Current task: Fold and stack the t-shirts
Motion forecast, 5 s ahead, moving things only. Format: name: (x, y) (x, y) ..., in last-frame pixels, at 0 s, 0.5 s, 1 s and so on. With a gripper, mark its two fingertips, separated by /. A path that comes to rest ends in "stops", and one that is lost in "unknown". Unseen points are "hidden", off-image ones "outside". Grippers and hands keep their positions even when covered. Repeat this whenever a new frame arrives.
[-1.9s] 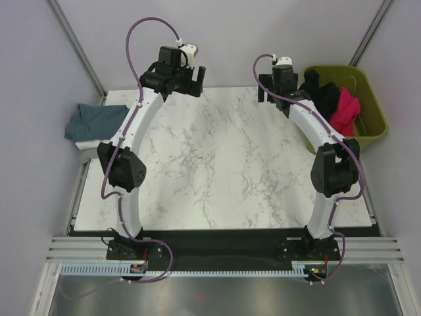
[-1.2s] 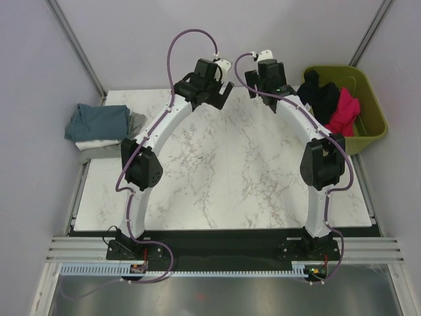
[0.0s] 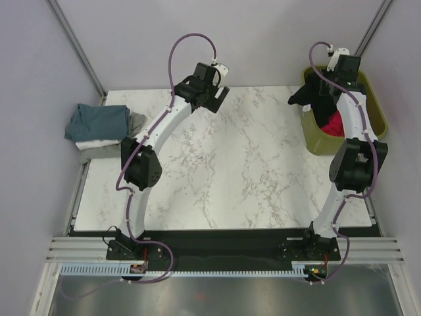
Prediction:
black t-shirt: (318, 99) (302, 67) (221, 129) (189, 161) (192, 160) (197, 154) (203, 149) (224, 142) (222, 144) (223, 141) (203, 132)
robot's left gripper: (197, 94)/(215, 105) (185, 87)/(205, 97) (131, 80)/(155, 82) (148, 132)/(169, 137) (131, 148)/(152, 149) (133, 136)/(154, 136) (143, 135)/(161, 136) (182, 149)/(196, 160) (184, 164)/(197, 172) (194, 154)/(194, 154) (190, 114)/(190, 114)
robot's right gripper: (323, 88)/(323, 88) (321, 39)/(321, 39) (246, 49)/(263, 37) (239, 151)/(251, 141) (204, 136)/(212, 129) (202, 151)/(205, 147) (210, 118)/(210, 118) (224, 94)/(224, 94) (225, 98)/(225, 98) (232, 92)/(232, 92) (232, 99)/(233, 97)

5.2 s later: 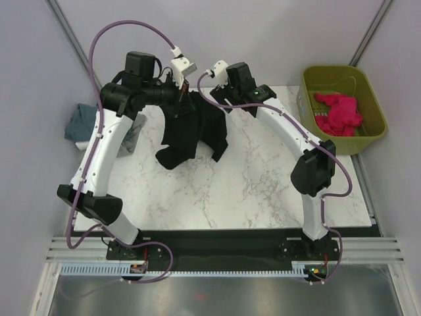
black t-shirt: (193, 128) (210, 153) (216, 157) (216, 157) (216, 157) (216, 157) (216, 157) (216, 157) (216, 157) (216, 158) (213, 157)
robot's left gripper: (197, 108)/(197, 108) (211, 109)/(221, 120) (166, 129)/(181, 135) (158, 124)/(175, 131) (157, 125)/(175, 131) (157, 127)/(174, 133) (155, 127)/(172, 132) stops
robot's right gripper: (226, 102)/(241, 87) (252, 89)/(273, 74) (210, 159)/(217, 146) (216, 184)/(217, 170) (214, 175)/(214, 175) (211, 142)/(213, 134) (222, 183)/(222, 173) (212, 177)/(212, 167) (210, 180)/(210, 169) (210, 177)/(210, 175) (209, 166)/(209, 166)

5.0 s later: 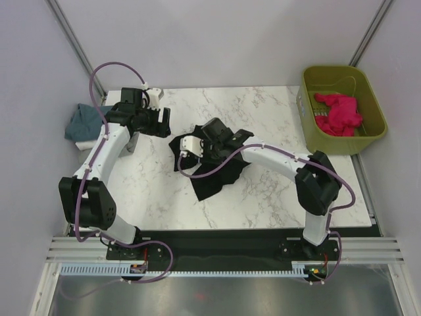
black t-shirt: (212, 157) (207, 152) (211, 154) (212, 153) (204, 136) (206, 148) (213, 164) stops
robot's left gripper: (152, 128)/(170, 132) (162, 143)/(177, 145) (171, 146)/(180, 147) (178, 141)/(178, 141) (158, 95)/(158, 95) (167, 125)/(167, 125) (158, 144)/(167, 147) (137, 153)/(146, 156) (142, 155)/(148, 157) (143, 157)/(147, 158) (146, 158)/(146, 158)
robot's right gripper: (207, 159)/(207, 159) (210, 127)/(210, 127) (215, 136)/(215, 136) (226, 133)/(226, 133) (257, 113)/(257, 113) (257, 135)/(257, 135) (263, 142)/(263, 142) stops

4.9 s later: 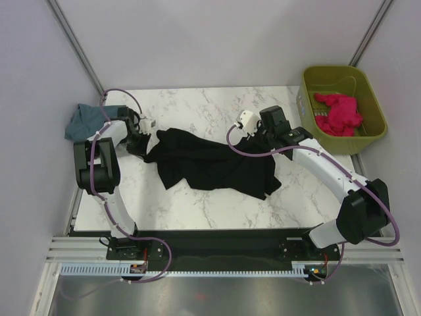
black t-shirt: (213, 164) (214, 165) (214, 166) (214, 166) (214, 166) (216, 164) (218, 149) (226, 139) (255, 149) (241, 181) (221, 195)
robot's left gripper: (146, 159)/(146, 159) (144, 151)/(144, 151) (145, 155)/(145, 155) (144, 153)/(144, 153) (144, 152)/(144, 152) (144, 152)/(144, 152) (133, 96)/(133, 96) (118, 86)/(118, 86) (86, 108)/(86, 108) (69, 100)/(69, 100) (138, 131)/(138, 131)
robot's right gripper: (262, 140)/(262, 140) (259, 152)/(269, 140) (255, 141)/(265, 134) (251, 145)/(259, 136) (252, 155)/(258, 145) (258, 146)/(258, 146) (280, 88)/(280, 88) (326, 73)/(326, 73) outside outside (290, 111)/(290, 111)

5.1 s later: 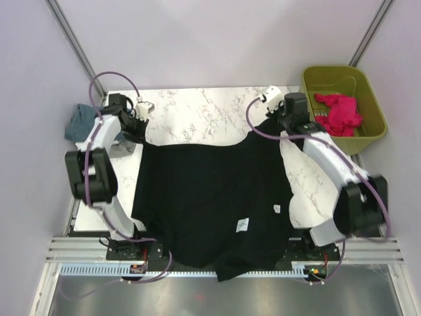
black t-shirt: (215, 199) (222, 170) (223, 152) (221, 149) (220, 148) (220, 148) (220, 149) (220, 154) (221, 159) stops
robot's left gripper: (145, 141)/(145, 141) (152, 119)/(152, 119) (149, 103)/(149, 103) (153, 90)/(153, 90) (150, 93)/(150, 93) (148, 95)/(148, 95) (147, 99)/(147, 99) (146, 105)/(146, 105) (146, 116)/(146, 116) (149, 128)/(149, 128) (140, 129)/(148, 132)
robot's right gripper: (278, 116)/(278, 116) (280, 89)/(280, 89) (271, 83)/(271, 83) (269, 87)/(269, 87) (276, 86)/(276, 86) (281, 79)/(281, 79) (284, 87)/(284, 87) (286, 99)/(286, 99) (289, 106)/(289, 106) (286, 127)/(286, 127) (279, 132)/(288, 127)

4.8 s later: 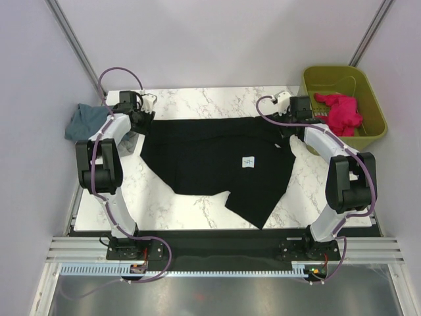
black t-shirt: (221, 161) (221, 161) (221, 161) (221, 161) (221, 161) (221, 161) (221, 161) (221, 157) (222, 150) stops
robot's left gripper: (143, 130)/(150, 132) (148, 112)/(156, 114) (163, 128)/(169, 130) (163, 132)/(168, 133) (163, 132)/(168, 134) (164, 133)/(169, 135) (165, 127)/(170, 128) (163, 122)/(169, 123) (161, 111)/(170, 113) (160, 119)/(167, 122) (169, 143)/(175, 146)
robot's right gripper: (280, 131)/(288, 127) (268, 117)/(276, 113) (252, 128)/(260, 125) (253, 127)/(253, 127) (253, 132)/(253, 132) (250, 137)/(254, 135) (265, 128)/(271, 126) (264, 126)/(273, 125) (264, 117)/(274, 115) (269, 103)/(280, 100) (259, 127)/(269, 124)

